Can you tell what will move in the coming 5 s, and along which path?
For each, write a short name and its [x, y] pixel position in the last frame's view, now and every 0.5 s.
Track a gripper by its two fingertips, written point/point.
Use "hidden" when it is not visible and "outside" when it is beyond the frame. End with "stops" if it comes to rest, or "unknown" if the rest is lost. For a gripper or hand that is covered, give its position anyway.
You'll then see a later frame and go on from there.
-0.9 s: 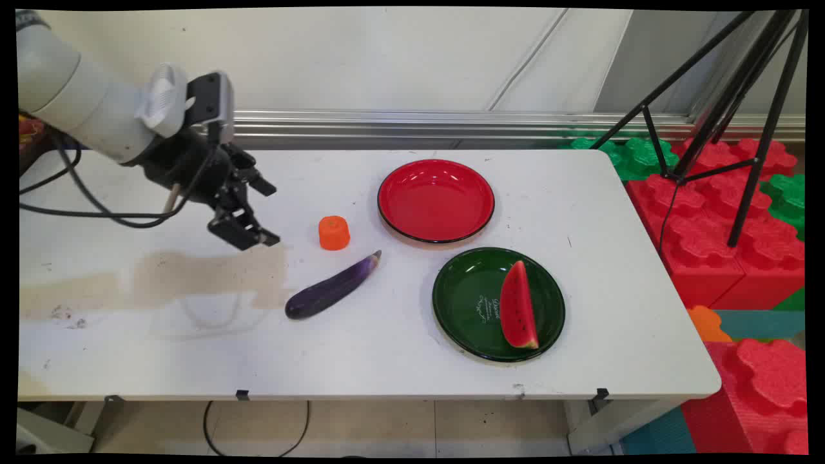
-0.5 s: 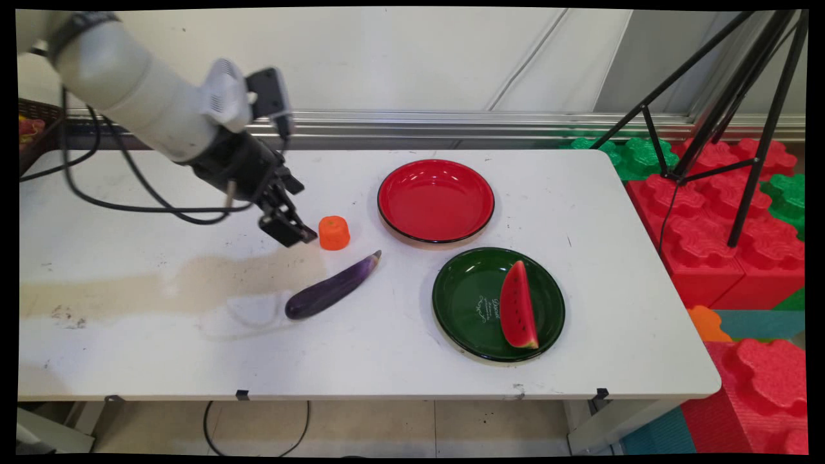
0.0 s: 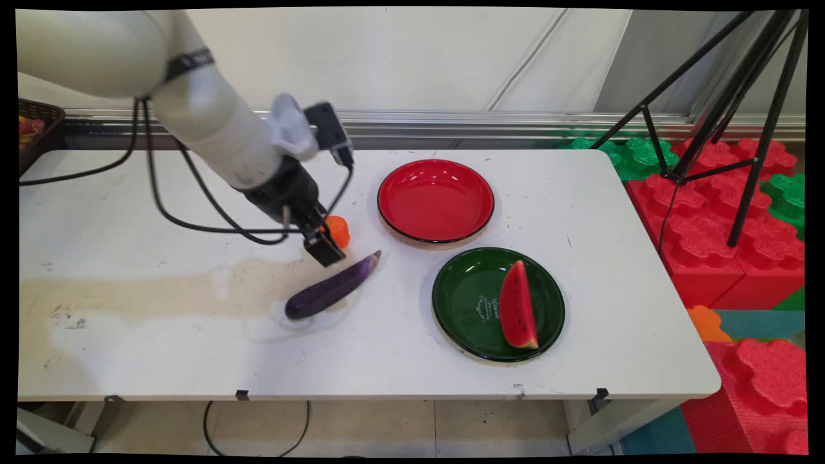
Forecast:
purple eggplant: [333, 289] [333, 289] [333, 289] [334, 281] [337, 269] [345, 251] [374, 214] [403, 176] [424, 152] [426, 169] [427, 180]
black robot gripper: [339, 258]/[325, 214] [344, 290]/[327, 247] [345, 305]/[327, 263] [344, 300]/[327, 265] [341, 282]/[329, 256] [346, 261]/[336, 243] [378, 223]/[369, 205] [411, 185]/[401, 168] [435, 161]/[425, 144] [438, 174]/[427, 158] [440, 183]/[429, 169]

